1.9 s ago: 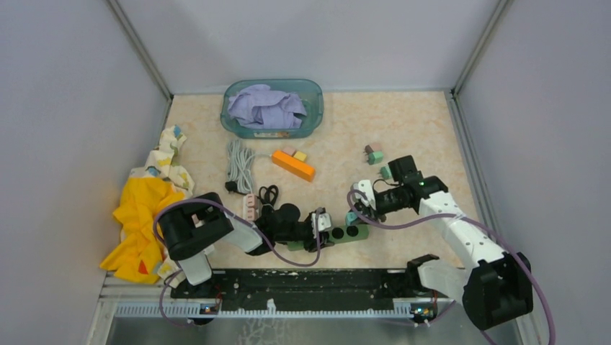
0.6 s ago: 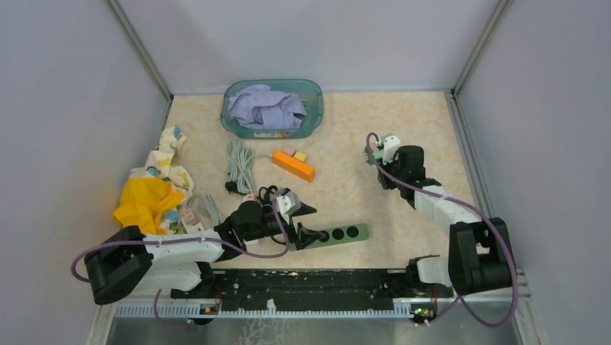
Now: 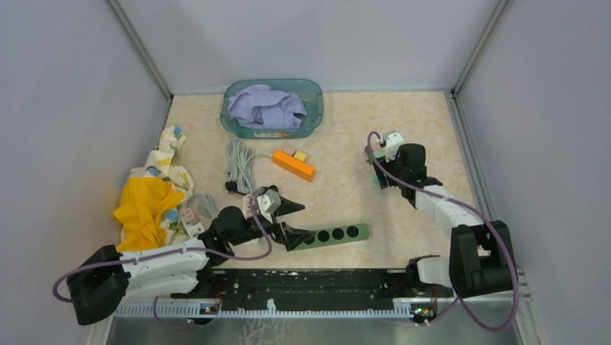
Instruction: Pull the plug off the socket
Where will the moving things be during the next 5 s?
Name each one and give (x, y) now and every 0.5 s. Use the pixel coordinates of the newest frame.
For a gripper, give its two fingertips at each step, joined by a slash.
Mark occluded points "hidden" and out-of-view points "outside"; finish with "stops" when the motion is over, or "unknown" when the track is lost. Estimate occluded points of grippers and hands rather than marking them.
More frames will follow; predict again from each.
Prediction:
green power strip: (328, 236) (328, 236) (328, 236) (328, 236) (328, 236) (328, 236) (329, 235) (338, 225) (351, 197) (354, 161) (355, 135)
white power strip: (250, 218) (250, 218) (250, 218) (250, 218) (250, 218) (250, 218) (250, 218) (250, 218) (250, 218) (250, 218) (265, 214)
pink plug: (249, 213) hidden hidden hidden hidden hidden hidden hidden hidden hidden (268, 207)
pink plug: (249, 200) (249, 200) (249, 200) (249, 200) (249, 200) (249, 200) hidden hidden hidden hidden (263, 194)
robot's left gripper: (305, 207)/(315, 231) (301, 204)/(312, 225) (298, 203)/(310, 223) (295, 203)/(309, 221) (293, 202)/(307, 219) (288, 199)/(304, 215) (283, 198)/(300, 214) (278, 197)/(295, 213) (274, 194)/(292, 211) (269, 194)/(288, 211) (269, 195)/(288, 212)
robot's right gripper: (381, 175)/(399, 167) (360, 193)/(371, 177) (351, 222)/(352, 196) (341, 240)/(336, 213) (336, 249)/(329, 223) (331, 246)/(327, 229) (331, 243)/(328, 230) (341, 233)/(338, 221) (354, 202)/(353, 188) (352, 157)/(352, 143) (353, 140)/(352, 125)

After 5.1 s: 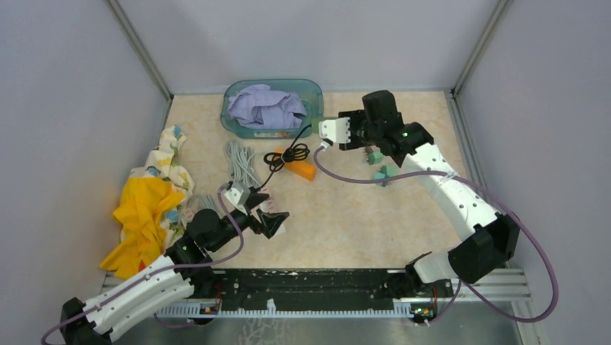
green power strip: (355, 129) (391, 97) (394, 113) (397, 131) (400, 145) stops
white power strip: (271, 213) (284, 204) (284, 204) (284, 204) (284, 204) (284, 204) (284, 204) (284, 204) (284, 204) (286, 207) (301, 225)
pink plug: (268, 207) (285, 198) (285, 198) (285, 198) (285, 198) (285, 198) (285, 198) (285, 198) (285, 198) (287, 201) (301, 219)
pink plug: (263, 194) (277, 190) (277, 190) (277, 190) (277, 190) (277, 190) (277, 190) (277, 190) (277, 190) (279, 192) (292, 209)
robot's left gripper: (269, 195)/(288, 212) (269, 195)/(288, 211) (269, 194)/(288, 211) (270, 194)/(289, 211) (270, 195)/(289, 212) (271, 197)/(289, 212) (270, 194)/(291, 205) (245, 180)/(267, 180) (262, 175)/(267, 175) (270, 179)/(273, 178) (289, 199)/(291, 199)
robot's right gripper: (355, 131)/(355, 116) (384, 98)/(388, 82) (404, 108)/(412, 96) (398, 135)/(407, 127) (394, 147)/(403, 142) (392, 139)/(408, 131) (373, 151)/(383, 134) (364, 174)/(372, 156) (360, 178)/(367, 159) (358, 180)/(364, 161) (333, 200)/(337, 176)

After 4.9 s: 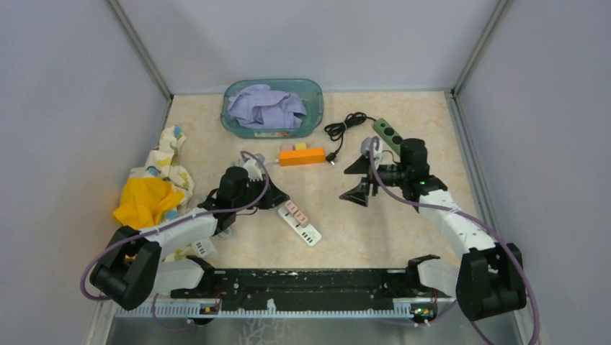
white power strip: (300, 225) (304, 228) (305, 227) (316, 223) (330, 221) (331, 222) stops
pink plug: (301, 218) (305, 222) hidden hidden hidden (331, 215) stops
pink plug: (291, 208) (295, 213) hidden hidden (318, 215) stops
robot's left gripper: (287, 197)/(289, 197) (279, 190)/(283, 190) (262, 189)/(278, 190) (271, 198)/(287, 208) (291, 207)/(298, 231) (291, 204)/(300, 230) (297, 204)/(305, 229) (305, 202)/(311, 224) (318, 206)/(322, 224) (320, 214)/(321, 220) (317, 217)/(319, 224)
robot's right gripper: (339, 195)/(343, 172) (306, 226)/(311, 202) (298, 222)/(303, 209) (312, 212)/(312, 205) (326, 222)/(322, 212) (336, 215)/(332, 192) (340, 226)/(333, 199) (336, 222)/(332, 204) (331, 220)/(329, 212) stops

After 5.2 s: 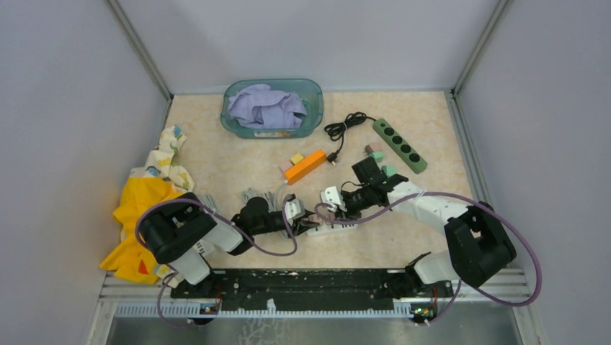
pink plug: (330, 216) (329, 216) (328, 220) (329, 220) (330, 218) (330, 218) (330, 217) (346, 191) hidden hidden (375, 169)
robot's left gripper: (318, 217)/(320, 224) (317, 217)/(319, 224) (317, 220)/(319, 227) (317, 219)/(319, 226) (317, 221)/(319, 228) (316, 221)/(318, 228) (316, 221)/(318, 228) (314, 219)/(319, 234) (314, 206)/(322, 226) (304, 200)/(315, 223) (302, 201)/(314, 223)
robot's right gripper: (331, 222)/(329, 215) (331, 218)/(330, 211) (329, 225)/(327, 218) (332, 222)/(330, 215) (328, 222)/(327, 215) (333, 225)/(330, 218) (331, 221)/(329, 214) (343, 190)/(344, 183) (365, 165)/(370, 160) (379, 158)/(385, 155) (377, 161)/(386, 158)

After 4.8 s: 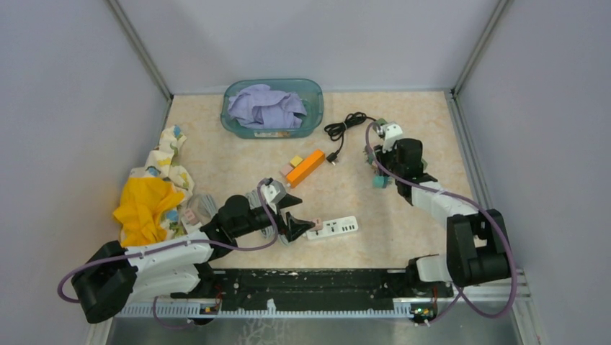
robot's left gripper: (303, 201)/(315, 223) (301, 202)/(314, 223) (300, 202)/(313, 224) (297, 202)/(310, 223) (293, 204)/(307, 224) (291, 207)/(304, 230) (291, 211)/(302, 235) (292, 216)/(302, 240) (301, 218)/(308, 244) (308, 221)/(314, 247) (315, 221)/(320, 243)
robot's right gripper: (378, 160)/(386, 157) (377, 161)/(386, 158) (373, 164)/(382, 160) (349, 182)/(356, 171) (337, 223)/(331, 196) (322, 235)/(314, 210) (315, 234)/(312, 221) (314, 228)/(313, 221) (319, 225)/(318, 218) (323, 226)/(321, 219) (324, 225)/(322, 219)

